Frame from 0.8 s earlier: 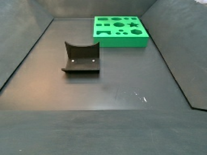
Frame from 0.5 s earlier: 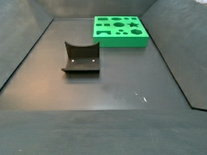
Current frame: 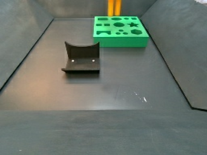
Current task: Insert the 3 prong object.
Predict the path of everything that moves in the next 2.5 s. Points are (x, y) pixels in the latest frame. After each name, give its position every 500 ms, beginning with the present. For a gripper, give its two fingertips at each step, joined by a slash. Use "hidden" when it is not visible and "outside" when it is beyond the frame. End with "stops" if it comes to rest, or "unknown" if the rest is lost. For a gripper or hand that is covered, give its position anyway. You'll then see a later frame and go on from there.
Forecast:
orange three-prong object: (114, 1) (121, 15) (122, 17) (123, 18) (123, 20) (122, 22)
robot gripper: outside (113, 12)/(130, 15) (115, 14)/(131, 18) (117, 15)/(132, 19) (116, 17)/(131, 22) (116, 19)/(131, 24)

